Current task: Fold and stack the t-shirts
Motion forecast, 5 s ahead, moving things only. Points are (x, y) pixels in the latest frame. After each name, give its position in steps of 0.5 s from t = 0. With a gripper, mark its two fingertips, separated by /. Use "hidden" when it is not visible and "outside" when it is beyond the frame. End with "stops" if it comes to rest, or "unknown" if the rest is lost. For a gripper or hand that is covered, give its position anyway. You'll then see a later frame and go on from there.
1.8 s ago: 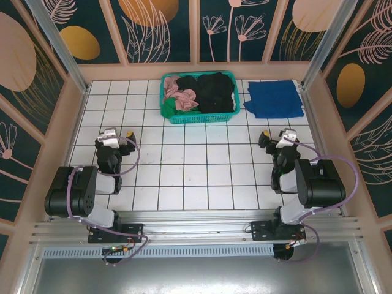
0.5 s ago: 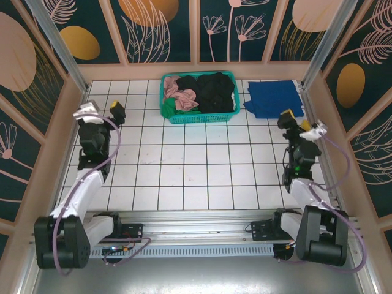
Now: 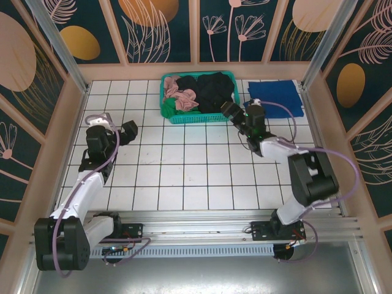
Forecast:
teal plastic laundry basket: (200, 97) (198, 96) (198, 96) (198, 96) (183, 99) (134, 111) (105, 111) (90, 111) stops
black t-shirt with blue star: (211, 92) (208, 89) (208, 89) (208, 88) (190, 86) (138, 96) (108, 97) (93, 98) stops
pink t-shirt: (179, 95) (177, 94) (177, 94) (177, 94) (162, 103) (117, 121) (96, 123) (86, 125) stops
green t-shirt: (173, 108) (173, 107) (173, 107) (173, 107) (171, 122) (137, 134) (118, 132) (108, 131) stops
white t-shirt: (218, 97) (216, 94) (216, 94) (217, 93) (198, 91) (149, 99) hidden hidden hidden hidden hidden
robot's left gripper: (113, 130)/(132, 122) (143, 114)/(163, 117) (193, 102)/(205, 111) (196, 110)/(205, 120) (196, 114)/(198, 116) (156, 117)/(158, 118) (126, 113)/(128, 113) (113, 112)/(122, 112) (89, 98)/(107, 94) (97, 95)/(104, 93) (102, 96)/(113, 93)
robot's right gripper: (226, 106)/(237, 116) (217, 107)/(224, 113) (267, 111)/(275, 121) (275, 130)/(283, 141) (274, 130)/(281, 141) (273, 129)/(280, 140) (272, 130)/(280, 140) (273, 130)/(281, 141) (264, 129)/(273, 138) (251, 128)/(262, 135) (251, 128)/(262, 135)

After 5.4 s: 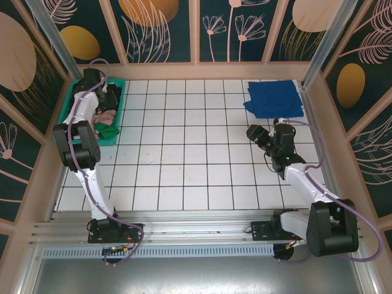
black t-shirt with blue star: (96, 98) (97, 89) (134, 105) (171, 120) (174, 127) (176, 134) (182, 138) (192, 139) (201, 139) (199, 139) (193, 137)
robot's left gripper: (108, 104)/(110, 103) (87, 68)/(87, 68) (112, 18)/(112, 18) (136, 51)/(139, 50) (133, 133)/(151, 125) (154, 152)/(158, 150) (155, 66)/(155, 66) (162, 96)/(177, 92) (168, 143)/(182, 141) (175, 146)/(175, 146) (141, 118)/(141, 118)
robot's right gripper: (250, 129)/(262, 136) (249, 128)/(260, 135) (238, 124)/(247, 128) (223, 128)/(233, 128) (200, 159)/(215, 156) (198, 146)/(202, 145) (221, 134)/(221, 134) (238, 148)/(247, 150) (222, 116)/(232, 119) (221, 122)/(223, 123) (237, 145)/(240, 146)

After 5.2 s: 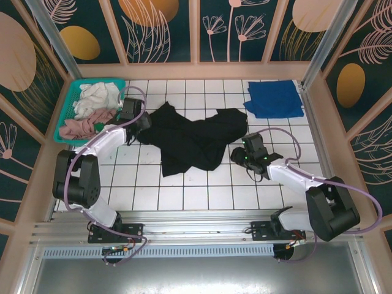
black t-shirt with blue star: (190, 137) (190, 137) (190, 137) (193, 117) (195, 132) (196, 138) (196, 137) (195, 136) (201, 136) (201, 143) (201, 145)
robot's left gripper: (133, 123)/(145, 119) (134, 145)/(151, 139) (144, 126)/(144, 126) (122, 88)/(122, 88) (126, 132)/(144, 126) (140, 178)/(157, 173) (144, 177)/(149, 176) (153, 158)/(153, 158) (117, 109)/(118, 109) (156, 175)/(168, 172) (169, 186)/(181, 184)
robot's right gripper: (235, 155)/(242, 158) (230, 133)/(240, 138) (235, 122)/(236, 122) (253, 84)/(254, 84) (234, 125)/(246, 128) (243, 152)/(251, 156) (233, 148)/(239, 149) (245, 144)/(245, 144) (266, 100)/(266, 100) (260, 127)/(260, 127) (262, 131)/(262, 131)

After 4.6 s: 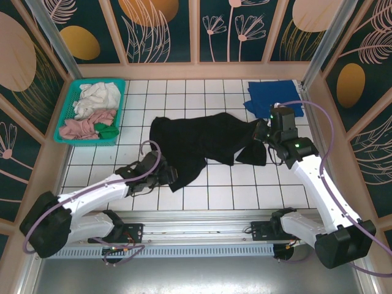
black t-shirt with blue star: (201, 145) (201, 145) (201, 144) (194, 134) (191, 83) (177, 101) (184, 104) (189, 112) (192, 122) (194, 131) (196, 140)
robot's left gripper: (160, 177)/(173, 174) (169, 186)/(180, 184) (171, 186)/(171, 186) (135, 90)/(135, 90) (119, 24)/(119, 24) (95, 31)/(95, 31) (117, 36)/(117, 36) outside (147, 129)/(147, 129) (133, 154)/(144, 149) (143, 137)/(157, 133)
robot's right gripper: (260, 127)/(260, 127) (262, 131)/(262, 131) (263, 131)/(263, 131) (248, 91)/(248, 92) (261, 27)/(261, 27) (265, 76)/(265, 76) (261, 68)/(261, 68) (263, 35)/(264, 35) (252, 145)/(252, 145) (260, 141)/(267, 145) (270, 106)/(275, 108)

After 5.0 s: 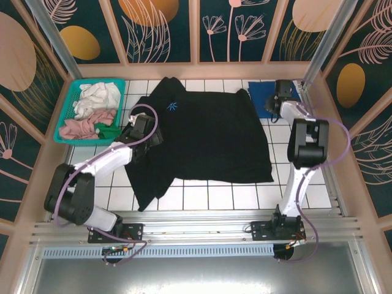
black t-shirt with blue star: (196, 140) (196, 142) (196, 143) (197, 144) (196, 145) (196, 146) (196, 146) (196, 146) (197, 142) (199, 137) (200, 133)
folded blue t-shirt: (274, 99) (279, 100) (283, 102) stops
robot's left gripper: (142, 137)/(157, 133) (142, 163)/(153, 158) (144, 166)/(159, 160) (154, 98)/(167, 94) (143, 106)/(154, 102) (134, 111)/(151, 104) (139, 174)/(159, 168) (149, 208)/(169, 204) (154, 209)/(155, 209) (150, 169)/(150, 168) (148, 142)/(148, 142)
robot's right gripper: (270, 105)/(275, 108) (289, 109)/(292, 112) (282, 106)/(287, 109) (244, 103)/(250, 106) (246, 107)/(251, 110) (250, 107)/(260, 112) (263, 162)/(279, 177) (265, 174)/(277, 191) (271, 185)/(275, 190) (274, 158)/(274, 158) (265, 163)/(273, 172)

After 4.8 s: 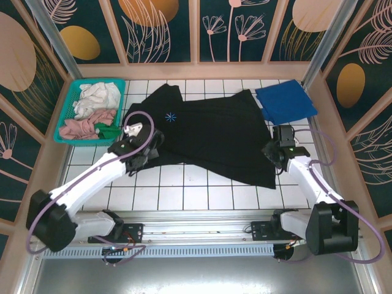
black t-shirt with blue star: (200, 134) (200, 133) (200, 133) (200, 132) (200, 130) (198, 127) (197, 126) (197, 126) (201, 126) (203, 127) (205, 130)
robot's left gripper: (145, 148)/(145, 148) (147, 138)/(147, 138) (148, 136)/(148, 136) (149, 138)/(149, 138) (151, 130)/(151, 130) (155, 123)/(155, 123) (144, 126)/(151, 125) (131, 145)/(150, 139) (127, 161)/(142, 155) (131, 148)/(146, 143) (130, 161)/(143, 156)
robot's right gripper: (267, 150)/(273, 155) (265, 174)/(271, 184) (267, 174)/(273, 185) (268, 181)/(271, 186) (271, 160)/(272, 160) (268, 137)/(268, 137) (263, 126)/(267, 129) (244, 138)/(254, 143) (253, 145)/(260, 150) (256, 141)/(263, 146) (268, 148)/(274, 154)

